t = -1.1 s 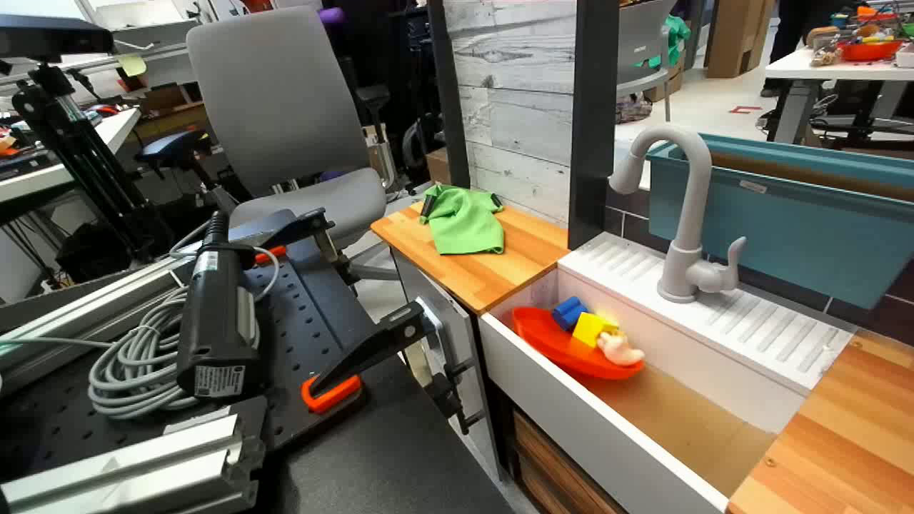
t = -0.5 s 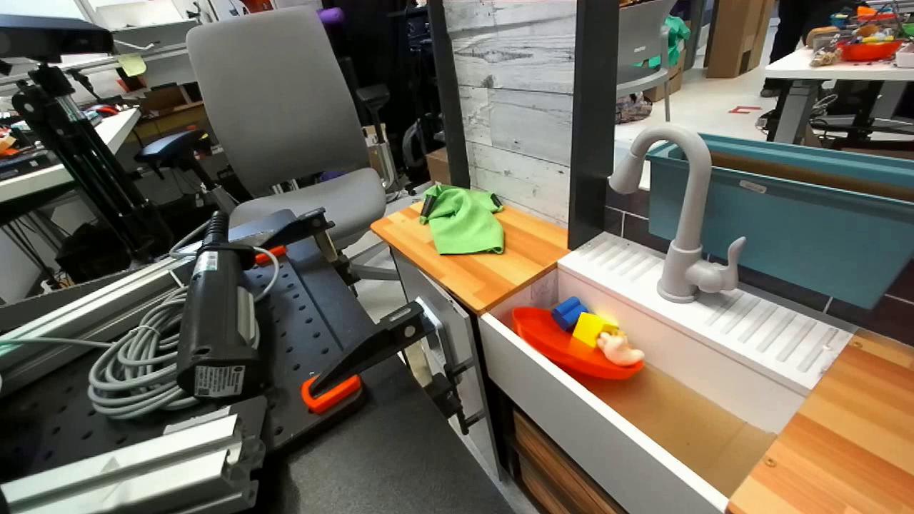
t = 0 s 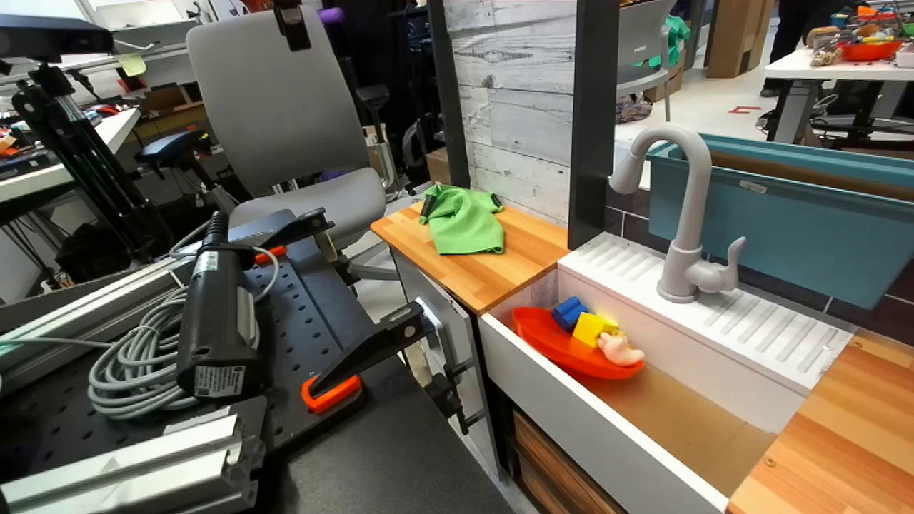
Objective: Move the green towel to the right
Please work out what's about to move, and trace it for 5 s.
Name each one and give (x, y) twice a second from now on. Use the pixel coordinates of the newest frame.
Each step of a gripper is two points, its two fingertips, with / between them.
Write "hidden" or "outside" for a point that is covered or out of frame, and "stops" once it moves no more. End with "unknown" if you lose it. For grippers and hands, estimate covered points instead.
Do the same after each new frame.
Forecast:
green towel: (464, 220) (464, 220) (464, 220) (464, 220) (464, 220) (464, 220) (464, 220) (466, 223) (469, 228) (477, 239) (481, 259)
gripper: (303, 48)/(293, 35) (384, 124)/(375, 104) (435, 153)/(426, 130) (433, 158)/(424, 136) (435, 193)/(425, 174) (448, 200)/(438, 183) (462, 206)/(450, 189) (466, 221)/(455, 204) (473, 231)/(462, 212) (482, 252)/(473, 231) (487, 270)/(483, 242)

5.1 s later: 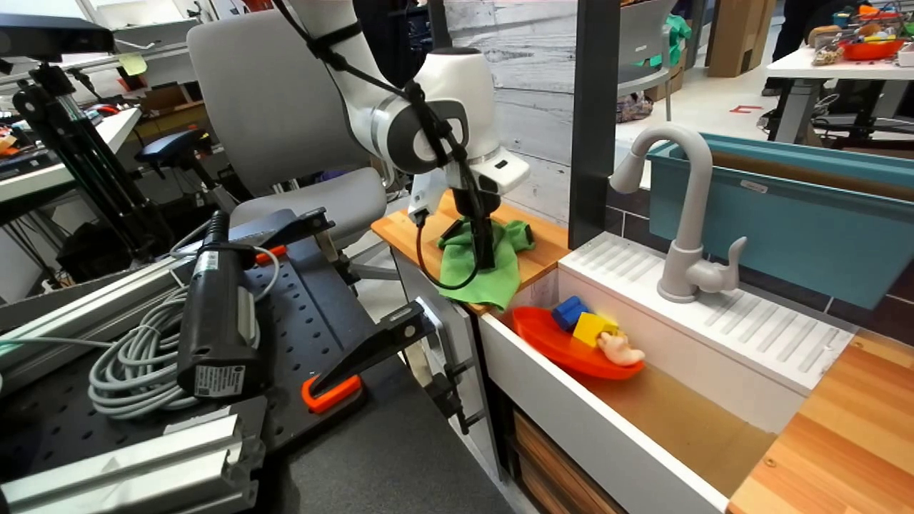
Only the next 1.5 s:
green towel: (481, 261) (477, 280) stops
gripper: (487, 273)/(483, 244) (483, 290)/(482, 257) (475, 292)/(475, 258) (467, 266)/(465, 236)

